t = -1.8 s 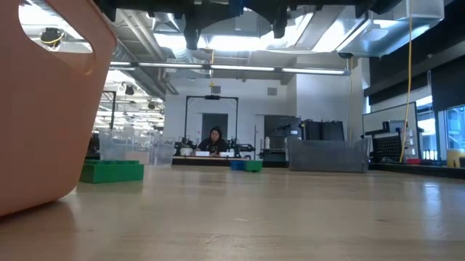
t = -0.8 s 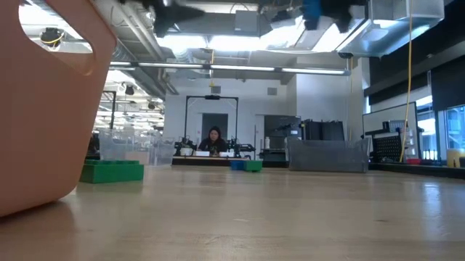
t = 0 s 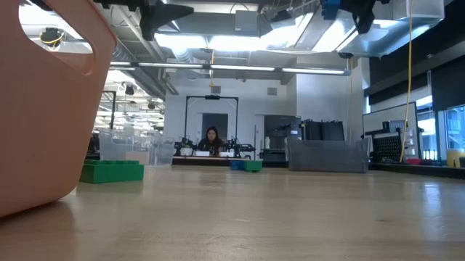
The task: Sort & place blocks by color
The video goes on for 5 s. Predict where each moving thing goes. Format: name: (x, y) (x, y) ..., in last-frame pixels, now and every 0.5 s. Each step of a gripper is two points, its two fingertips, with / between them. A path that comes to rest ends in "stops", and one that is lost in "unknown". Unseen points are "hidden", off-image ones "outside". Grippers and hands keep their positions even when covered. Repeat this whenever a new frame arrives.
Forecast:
small blue block: (330, 3) (316, 53) (319, 101) (323, 149) hidden hidden hidden hidden hidden hidden hidden
robot's right gripper: outside (306, 50)/(311, 55) (315, 125)/(322, 124) (309, 147)/(318, 147) (301, 121)/(316, 125) (296, 4)/(296, 32) outside/(294, 4) outside/(296, 5) outside/(461, 34) outside outside

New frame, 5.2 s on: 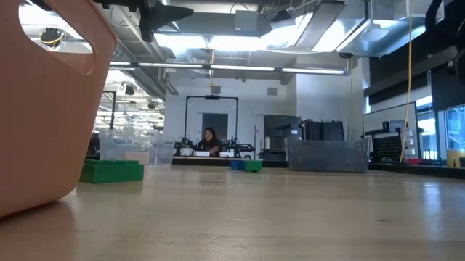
blue block: hidden hidden hidden hidden (308, 1) (308, 0) (304, 5) (313, 62) (326, 126) (326, 140) hidden
robot's left gripper: (195, 13)/outside (195, 13)/outside (195, 13)/outside (196, 4)/outside stops
robot's right gripper: outside outside outside (392, 57)/(401, 71) outside/(308, 13) outside outside (294, 60)/(299, 65) (319, 136)/(327, 136) (309, 126)/(330, 129) (326, 131)/(352, 133)

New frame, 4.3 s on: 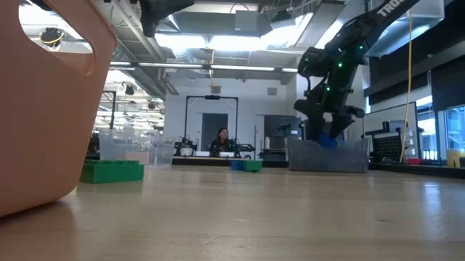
long green block: (110, 171) (110, 171) (110, 171) (110, 171) (110, 171) (110, 171) (110, 171) (112, 170) (117, 166) (177, 83) hidden
robot's left gripper: (196, 3)/outside (196, 2)/outside (196, 2)/outside (196, 4)/outside (195, 8)/outside (156, 67)/(170, 40) (129, 148)/(154, 141) (123, 170)/(147, 170) (132, 171)/(141, 171) (200, 57)/(206, 51) outside
robot's right gripper: (312, 138)/(330, 139) (319, 119)/(343, 122) (304, 103)/(325, 113) outside outside outside outside outside outside outside outside/(307, 5)

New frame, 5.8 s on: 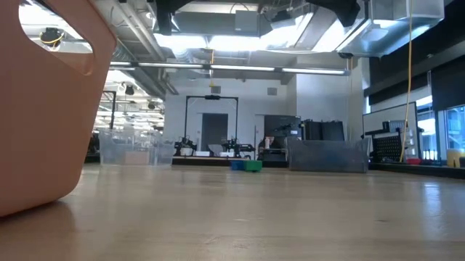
robot's left gripper: outside outside outside outside outside outside outside outside outside (192, 1)/outside (199, 12)/outside
robot's right gripper: outside outside outside/(306, 0) outside outside outside/(306, 0) outside/(307, 2) outside/(307, 5) outside/(307, 5) outside/(308, 5) outside/(313, 6)

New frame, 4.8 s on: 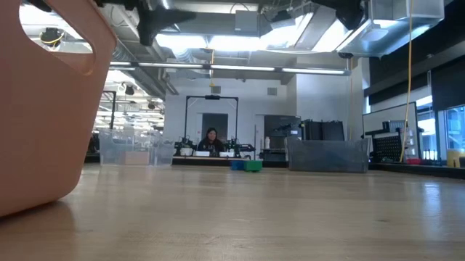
tan wooden block: hidden hidden hidden hidden (448, 108) (273, 38) (262, 22) (252, 7) (254, 7) (206, 12) (158, 55)
robot's left gripper: (199, 15)/outside (198, 16)/outside (197, 18)/outside (197, 20)/outside outside (199, 24)/outside (238, 30)/outside (270, 33)/outside (271, 18)/(271, 3) (236, 22)/(237, 11) (157, 73)/(162, 70)
robot's right gripper: outside/(311, 0) outside/(374, 43) outside outside (435, 118)/(433, 121) (267, 28)/(267, 33) outside/(256, 4) outside outside/(249, 0) (270, 4)/(270, 41) (289, 17)/(293, 49)

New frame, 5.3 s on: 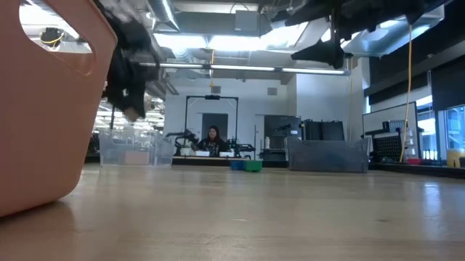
tan wooden block: (131, 112) (142, 130) (142, 155) stops
green block: hidden hidden hidden hidden hidden hidden hidden hidden hidden (263, 47) (238, 12)
robot's left gripper: (137, 122)/(144, 120) (144, 121)/(158, 120) (162, 79)/(179, 66) (181, 25)/outside (180, 26)/outside (180, 26)/outside (179, 27)/outside (179, 27)/outside (179, 27)/outside (198, 34)/outside (237, 28)/outside
robot's right gripper: (285, 26)/(291, 57) (284, 31)/(292, 62) (286, 29)/(292, 61) (294, 11)/(291, 51) outside/(292, 41) outside outside outside (382, 134)/(384, 147) (251, 30)/(250, 46) (235, 7)/(235, 24)

